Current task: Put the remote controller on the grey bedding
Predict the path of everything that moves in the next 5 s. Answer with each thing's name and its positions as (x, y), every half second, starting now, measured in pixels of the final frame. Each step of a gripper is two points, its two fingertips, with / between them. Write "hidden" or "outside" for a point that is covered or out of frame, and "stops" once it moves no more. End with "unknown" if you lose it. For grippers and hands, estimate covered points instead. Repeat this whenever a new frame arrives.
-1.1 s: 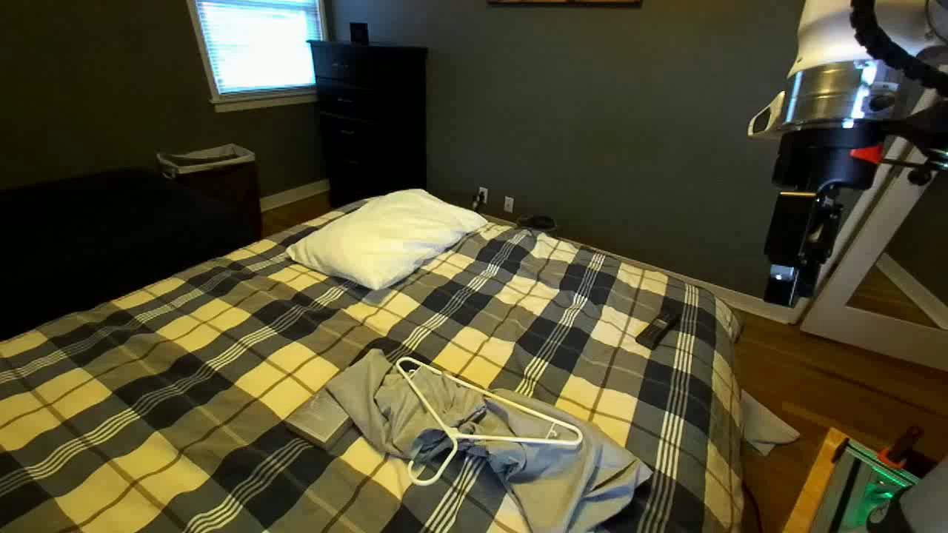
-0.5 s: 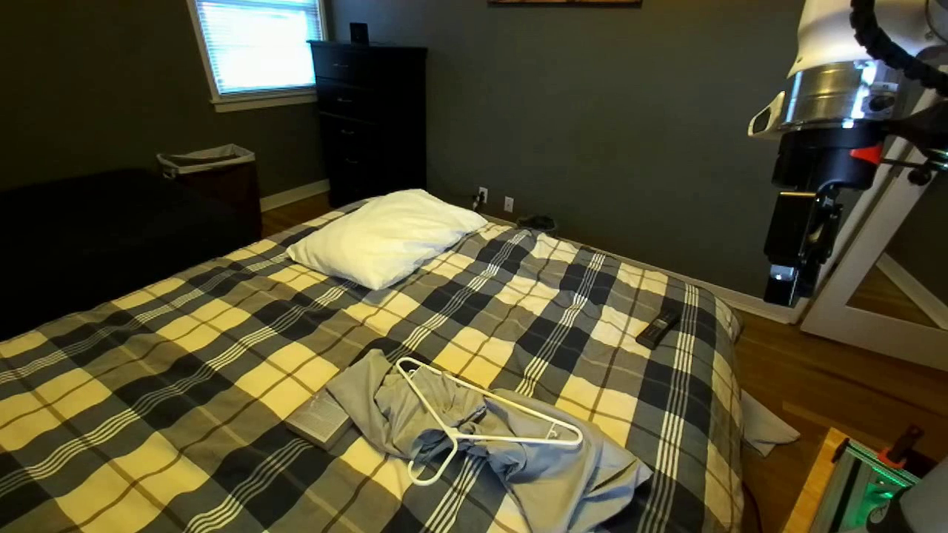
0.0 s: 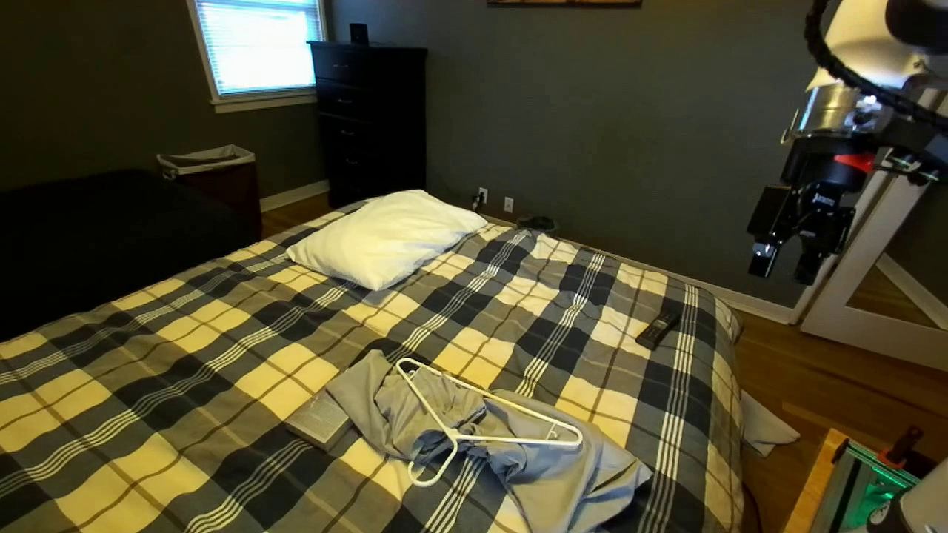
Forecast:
gripper: (800, 283)/(759, 278) (823, 315)/(772, 304) (795, 314)/(742, 299) (773, 315)/(724, 299) (764, 304)/(718, 286) (748, 304)/(710, 285) (730, 311)/(696, 294) (727, 306)/(694, 288) (694, 302)/(664, 286) (668, 320)/(638, 306) (677, 331)/(646, 317)

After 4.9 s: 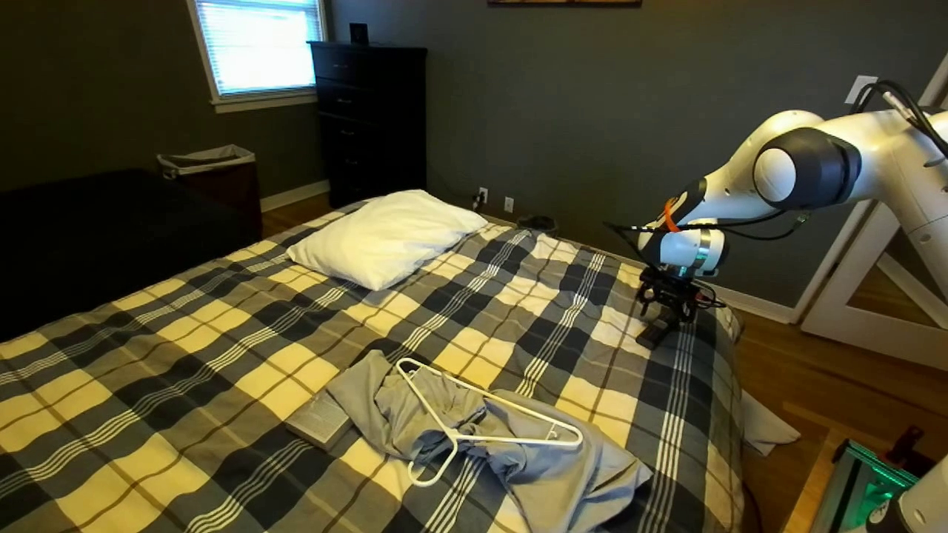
black remote controller: (658, 329) (658, 329) (658, 329) (651, 316) (611, 294) (561, 311) (535, 358) (535, 363) (518, 363) (486, 373) (468, 399)
gripper: (675, 329)/(645, 316) (679, 339)/(648, 326) (666, 336)/(649, 329) (660, 324)/(643, 318) (620, 293)/(602, 289) (566, 314)/(547, 314) (543, 368)/(524, 375) (547, 366)/(528, 374) (535, 363)/(524, 377) (492, 366)/(486, 384) (480, 377)/(472, 401)

